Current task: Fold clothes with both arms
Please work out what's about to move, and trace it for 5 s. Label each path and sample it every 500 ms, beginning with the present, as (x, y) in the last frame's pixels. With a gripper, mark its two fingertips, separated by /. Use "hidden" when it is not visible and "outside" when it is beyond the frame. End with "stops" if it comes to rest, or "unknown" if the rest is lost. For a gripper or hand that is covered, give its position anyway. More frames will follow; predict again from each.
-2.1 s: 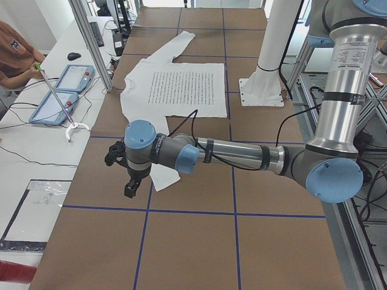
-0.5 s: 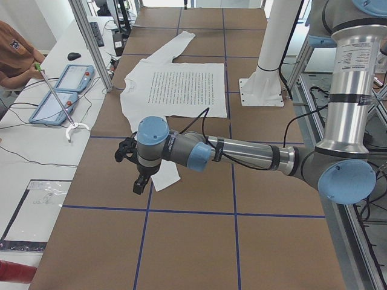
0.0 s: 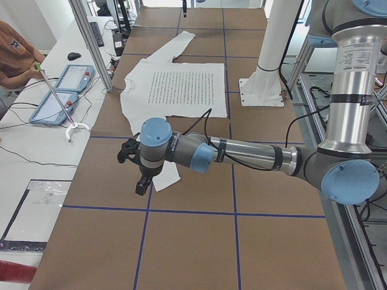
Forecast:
robot's left gripper: (143, 192)/(154, 173) (143, 191)/(154, 172) (143, 190)/(154, 171) (143, 190)/(154, 171) (143, 190)/(154, 171) (143, 190)/(154, 171) (143, 189)/(154, 170) (144, 181)/(156, 163) stops
robot's right gripper: (186, 17)/(186, 13) (184, 25)/(185, 21) (183, 29)/(185, 25) (183, 33)/(185, 29) (184, 34)/(185, 31) (184, 34)/(185, 33) (184, 33)/(184, 33) (181, 32)/(181, 32) (175, 33)/(175, 33) (166, 50)/(166, 50) (159, 69)/(159, 69)

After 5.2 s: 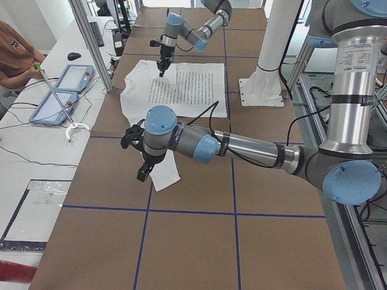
robot's left gripper: (144, 178)/(156, 160) (144, 177)/(156, 159) (144, 178)/(156, 159) (145, 178)/(157, 160) (149, 189)/(159, 170) (151, 193)/(159, 174) (149, 192)/(155, 176) (156, 191)/(161, 177) (158, 193)/(163, 181) stops
robot's right gripper: (161, 77)/(161, 77) (166, 86)/(166, 86) (167, 89)/(167, 89) (167, 91)/(167, 91) (163, 92)/(168, 91) (159, 81)/(167, 80) (159, 73)/(167, 72) (161, 71)/(168, 70) (160, 51)/(167, 50) (162, 36)/(168, 35) (163, 34)/(168, 32)

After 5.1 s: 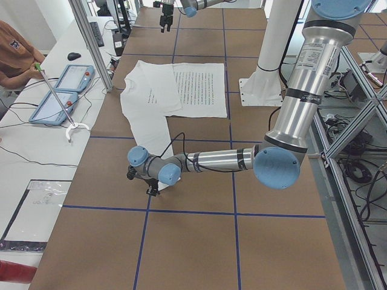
white long-sleeved shirt: (167, 100) (167, 100) (167, 100) (168, 98) (169, 96) (170, 94) (171, 92) (172, 90) stops
robot's left gripper: (158, 193)/(163, 182) (159, 191)/(162, 183) (160, 188)/(161, 186) (158, 173)/(158, 173) (156, 136)/(157, 135) (166, 91)/(166, 90) (171, 63)/(171, 63) (179, 58)/(179, 58) (182, 60)/(182, 60) (183, 60)/(183, 59) (183, 65)/(183, 55)
robot's right gripper: (163, 33)/(168, 32) (163, 33)/(168, 32) (163, 32)/(168, 31) (164, 29)/(169, 28) (165, 25)/(170, 24) (165, 24)/(169, 22) (166, 24)/(170, 22) (167, 24)/(171, 22) (167, 24)/(171, 22) (167, 24)/(172, 22) (169, 29)/(173, 27)

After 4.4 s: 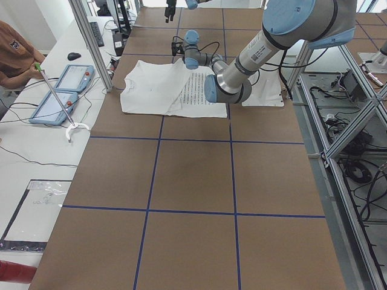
robot's left gripper: (183, 60)/(183, 59) (183, 63)/(183, 54) (184, 73)/(183, 63) (180, 79)/(179, 68) (177, 81)/(176, 70) stops
robot's right gripper: (167, 24)/(172, 22) (168, 26)/(172, 25) (175, 41)/(180, 39) (192, 53)/(198, 51) (206, 57)/(213, 54) (216, 60)/(222, 57) (220, 63)/(226, 60) (222, 66)/(228, 62) (224, 67)/(229, 64) (222, 66)/(226, 63) (222, 65)/(225, 64)

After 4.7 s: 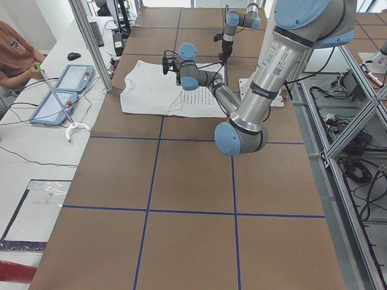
robot's left gripper: (177, 83)/(176, 72) (177, 84)/(177, 72) (177, 85)/(177, 73) (177, 85)/(177, 73) (177, 85)/(177, 73) (181, 86)/(180, 75) (206, 99)/(202, 89) (222, 110)/(218, 102) (226, 117)/(222, 110) (227, 118)/(225, 113) (226, 115)/(226, 115)

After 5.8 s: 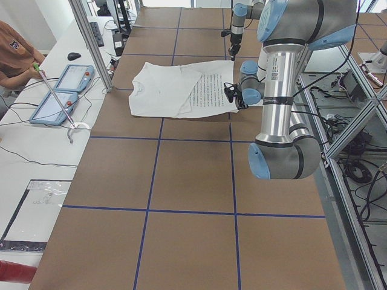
white long-sleeved shirt: (183, 89) (185, 89) (183, 89) (177, 89) (172, 89) (169, 90) (167, 90) stops
robot's left gripper: (238, 109)/(238, 109) (244, 101)/(244, 101) (235, 89)/(235, 89) (212, 84)/(212, 84) (183, 86)/(183, 86) (160, 95)/(160, 95) (143, 103)/(143, 103) (139, 108)/(139, 108) (140, 109)/(140, 109) (139, 112)/(139, 109) (139, 113)/(139, 107)
robot's right gripper: (232, 61)/(232, 61) (237, 57)/(237, 57) (223, 50)/(223, 50) (207, 50)/(207, 50) (188, 48)/(188, 48) (171, 49)/(171, 48) (159, 55)/(159, 55) (157, 58)/(157, 58) (155, 60)/(155, 60) (153, 60)/(155, 58) (159, 57)/(163, 55)

